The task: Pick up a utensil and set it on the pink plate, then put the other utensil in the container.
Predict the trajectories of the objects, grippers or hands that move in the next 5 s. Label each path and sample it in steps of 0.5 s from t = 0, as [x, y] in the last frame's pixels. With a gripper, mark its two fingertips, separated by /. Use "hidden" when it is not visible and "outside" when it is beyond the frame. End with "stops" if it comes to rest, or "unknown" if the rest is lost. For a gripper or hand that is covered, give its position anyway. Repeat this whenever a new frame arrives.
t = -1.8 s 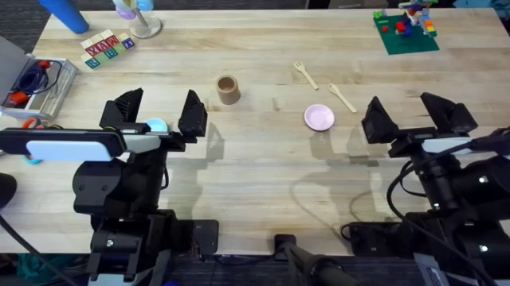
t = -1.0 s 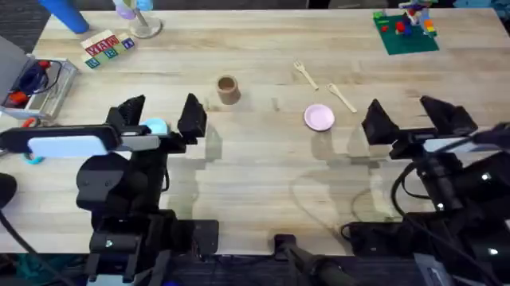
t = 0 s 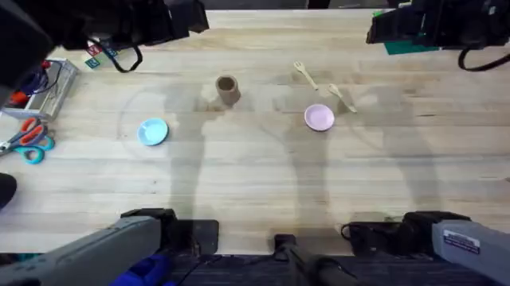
wooden fork: [306, 75] [306, 75] [306, 75] [306, 75] [306, 75] [306, 75] [307, 75] [314, 72] [327, 69] [336, 75] [333, 92]
right gripper: [368, 41]/[397, 29] [364, 33]/[392, 22] [335, 41]/[361, 28] [307, 50]/[331, 36] [291, 62]/[313, 50] [296, 67]/[311, 59] [301, 72]/[310, 68] [309, 72]/[315, 70] [321, 68]/[327, 65] [329, 72]/[334, 69] [326, 92]/[331, 88]

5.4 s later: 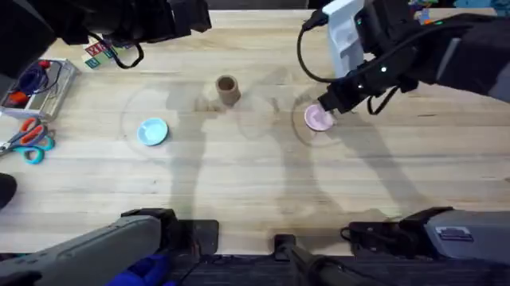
wooden fork: [330, 106] [323, 110] [320, 113] stops
wooden spoon: [342, 98] [342, 98] [342, 98] [342, 98] [342, 98] [342, 98] [342, 98] [342, 98] [341, 91] [334, 68] [316, 36]
left gripper: [185, 19]/[210, 28] [185, 19]/[210, 28] [185, 19]/[210, 28] [185, 19]/[210, 28] [185, 19]/[210, 28] [185, 19]/[210, 28] [185, 19]/[210, 28] [185, 19]/[210, 28] [185, 19]/[210, 29] [171, 23]/[197, 35] [137, 32]/[167, 47]
right gripper: [324, 107]/[328, 103] [315, 115]/[326, 107] [309, 122]/[327, 108] [309, 118]/[328, 103] [328, 105]/[347, 91] [332, 100]/[352, 86] [326, 103]/[345, 89] [330, 103]/[342, 93] [337, 93]/[342, 89] [330, 70]/[335, 66] [311, 37]/[316, 33]

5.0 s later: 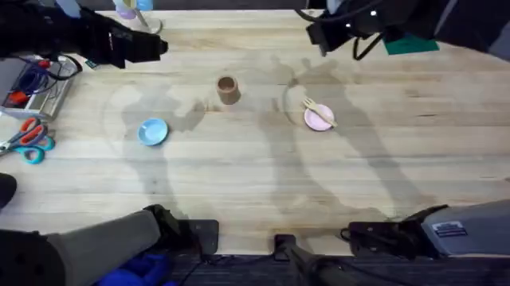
wooden spoon: [316, 36] [282, 13] [258, 1] [239, 3] [227, 12] [219, 31] [213, 50] [211, 64] [221, 72] [222, 76] [219, 83]
left gripper: [137, 32]/[167, 47] [157, 47]/[182, 69] [184, 69]/[197, 91] [188, 70]/[199, 96] stops
right gripper: [311, 37]/[316, 33] [280, 14]/[283, 10] [257, 2]/[259, 0] [237, 3]/[239, 0] [225, 11]/[226, 8] [217, 34]/[218, 29] [211, 53]/[212, 49] [208, 66]/[210, 62] [218, 73]/[220, 69] [219, 79]/[221, 75] [218, 90]/[223, 62]

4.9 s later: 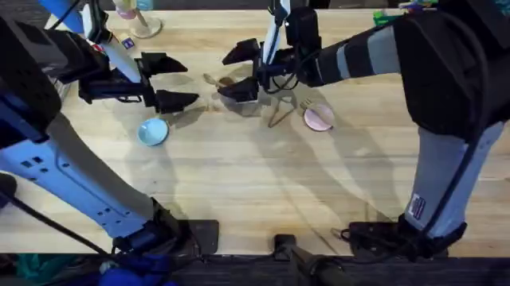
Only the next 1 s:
right gripper: [218, 91]/[222, 63] [218, 87]/[227, 60] [233, 61]/[246, 38]

